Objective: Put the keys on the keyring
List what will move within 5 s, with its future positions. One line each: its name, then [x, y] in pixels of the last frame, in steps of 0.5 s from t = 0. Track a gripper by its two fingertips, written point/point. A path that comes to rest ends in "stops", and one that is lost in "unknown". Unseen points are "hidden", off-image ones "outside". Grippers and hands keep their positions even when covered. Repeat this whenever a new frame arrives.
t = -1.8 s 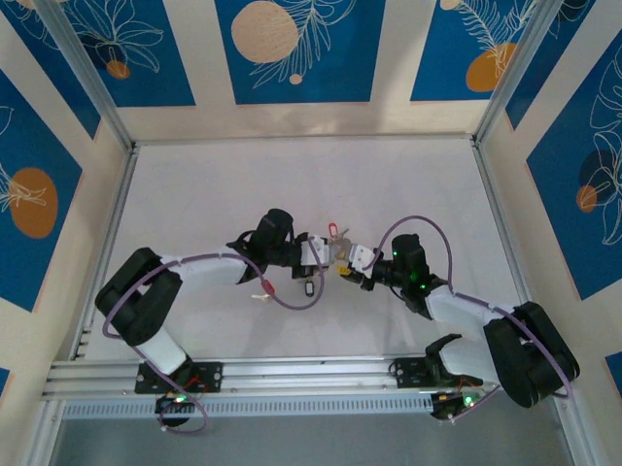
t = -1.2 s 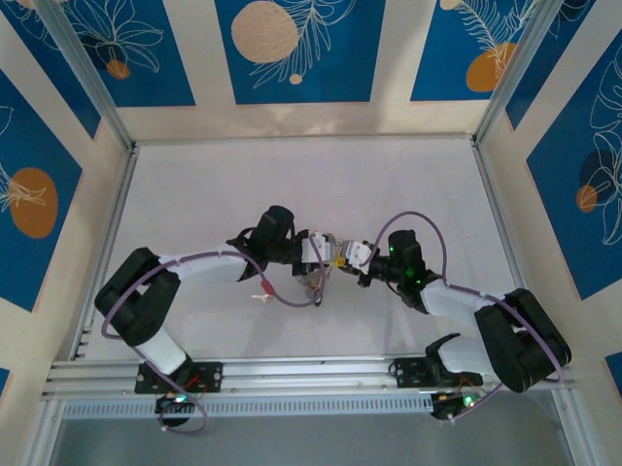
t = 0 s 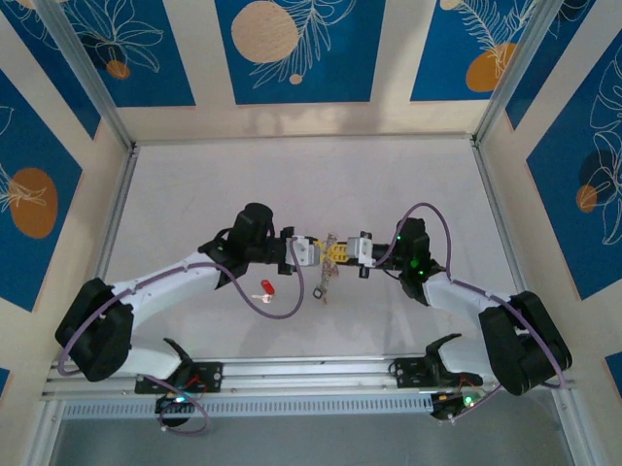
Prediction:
key with red labelled tag: [325, 294] [323, 291] [321, 293] [319, 293] [318, 294] [316, 294] [314, 292] [312, 290] [319, 294] stops
key with red tag: [328, 259] [316, 267] [324, 264] [325, 264] [325, 262] [324, 261] [322, 262] [320, 264] [320, 263] [320, 262] [313, 266]

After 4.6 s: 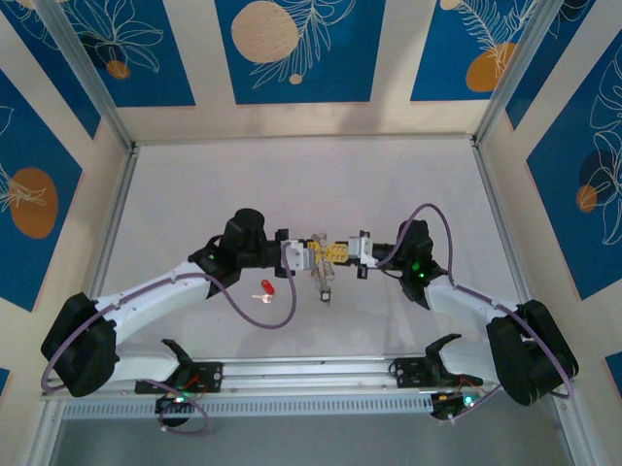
key with black tag: [326, 295] [319, 294] [327, 292] [329, 290] [319, 292] [316, 290] [315, 290] [313, 290] [312, 290] [308, 294] [313, 292]
key with red labelled tag: [328, 298] [322, 296] [328, 295] [327, 292] [322, 296] stops

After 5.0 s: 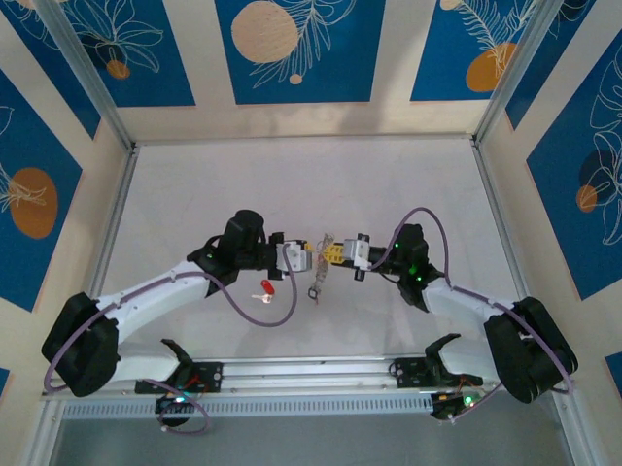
large metal keyring: [324, 258] [321, 260] [320, 262] [319, 262] [317, 262] [316, 261] [316, 261] [317, 261] [317, 263] [313, 256] [300, 247]
key with black tag: [313, 292] [306, 294] [303, 293] [305, 294] [308, 296] [308, 295] [306, 294] [306, 295] [311, 299] [306, 290] [294, 279]
key with red labelled tag: [317, 296] [307, 300] [306, 299] [309, 299] [315, 300] [313, 298] [310, 297] [310, 298] [316, 303] [311, 294] [299, 283]
key with red tag: [323, 261] [320, 264] [318, 265] [315, 266] [312, 268] [311, 268] [310, 268] [310, 268] [311, 267] [306, 266] [302, 260]
robot's left gripper: [312, 251]/[312, 259] [318, 251]/[318, 255] [318, 254]/[318, 256] [314, 255]/[314, 255] [311, 256]/[311, 256] [309, 254]/[310, 258] [311, 252]/[311, 257] [312, 252]/[312, 257] [314, 259]/[314, 259] [309, 251]/[309, 251] [294, 237]/[294, 237]
robot's right gripper: [323, 252]/[323, 251] [322, 255]/[322, 254] [322, 256]/[322, 255] [319, 258]/[320, 251] [314, 259]/[315, 251] [313, 255]/[314, 255] [315, 256]/[315, 255] [315, 256]/[315, 255] [316, 258]/[316, 258] [316, 258]/[318, 245] [311, 271]/[313, 255]

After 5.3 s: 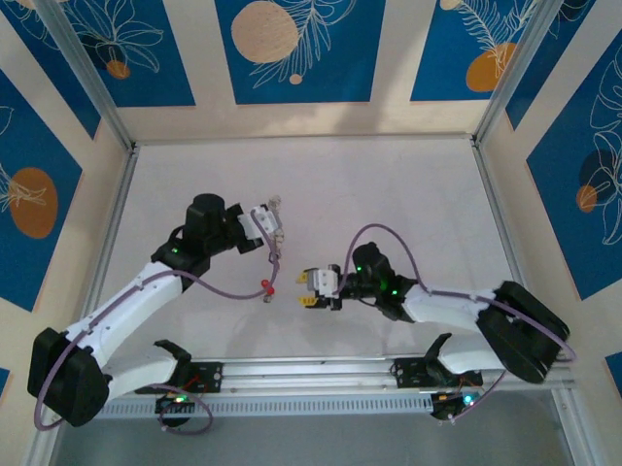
large metal keyring: [276, 223] [257, 216] [249, 214] [245, 217] [242, 217] [247, 219] [265, 233] [294, 254] [305, 255] [309, 253] [308, 251]
key with black tag: [273, 256] [273, 241] [263, 226] [261, 231] [255, 240] [260, 245] [281, 255] [309, 281] [309, 287] [309, 285] [317, 282]
key with red labelled tag: [278, 256] [277, 246] [261, 229] [262, 237] [258, 246] [264, 251] [281, 259] [311, 286] [313, 293] [312, 291] [319, 286]
key with red tag: [275, 240] [259, 242] [244, 231] [231, 245] [238, 241] [243, 239] [254, 247] [277, 263] [289, 266] stops
key with red tag: [265, 291] [265, 291] [265, 291] [264, 291] [262, 294] [271, 296] [303, 273] [318, 254] [315, 253] stops
robot's left gripper: [271, 216]/[271, 216] [246, 208]/[246, 208] [234, 207]/[234, 207] [230, 205]/[230, 205] [230, 206]/[230, 206] [236, 208]/[236, 208] [256, 222]/[256, 222] [292, 248]/[292, 248] [303, 249]/[303, 249] stops
robot's right gripper: [298, 296]/[298, 281] [281, 303]/[279, 290] [279, 292]/[275, 281] [278, 296]/[271, 289] [276, 295]/[273, 292] [277, 295]/[277, 295] [307, 269]/[307, 268] [323, 250]/[323, 249] [316, 251]/[316, 250] [314, 247]/[314, 246] [318, 246]/[318, 245]

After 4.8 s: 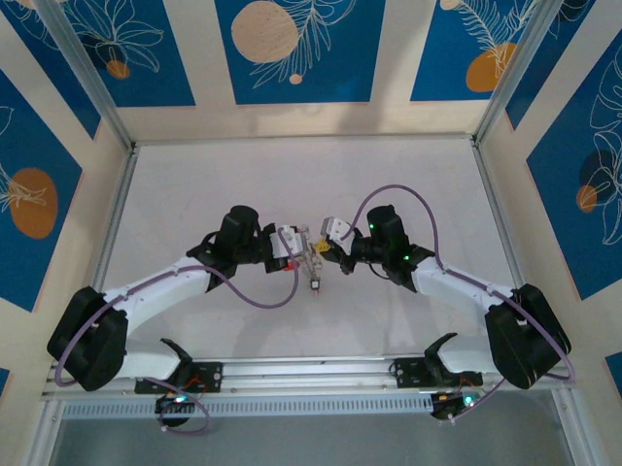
large metal keyring: [308, 251] [309, 250] [312, 252] [315, 254] [319, 259] [319, 262] stops
key with black tag: [315, 283] [320, 281] [316, 285] [317, 287] [317, 292] [306, 293] [313, 296] [313, 297] [312, 298] [313, 299] [318, 299]
key with red labelled tag: [317, 288] [323, 283] [319, 289] [321, 291] [321, 296] [310, 298] [317, 300] [318, 301] stops
key with red tag: [293, 265] [292, 265] [298, 264] [303, 265] [304, 267] [305, 268] [308, 269] stops
key with red tag: [315, 249] [317, 249] [314, 251] [313, 256] [315, 259] [314, 260] stops
robot's left gripper: [306, 246]/[306, 246] [308, 244]/[308, 244] [312, 244]/[312, 244] [314, 247]/[314, 247] [317, 252]/[317, 252] [316, 255]/[316, 255] [312, 254]/[312, 254] [311, 249]/[312, 257] [316, 253]/[316, 260] [316, 258]/[316, 261] [316, 260]/[316, 260]
robot's right gripper: [317, 246]/[317, 246] [318, 247]/[318, 246] [318, 250]/[320, 242] [323, 253]/[325, 241] [320, 256]/[322, 246] [320, 256]/[320, 255] [322, 257]/[322, 256] [322, 258]/[322, 257] [322, 260]/[322, 259] [321, 260]/[321, 259] [321, 262]/[322, 251]

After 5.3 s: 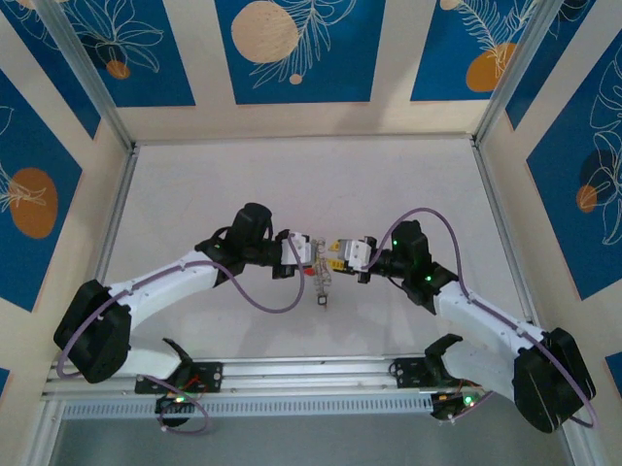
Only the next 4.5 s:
robot's right gripper: [328, 259]/[329, 249] [326, 264]/[327, 257] stops

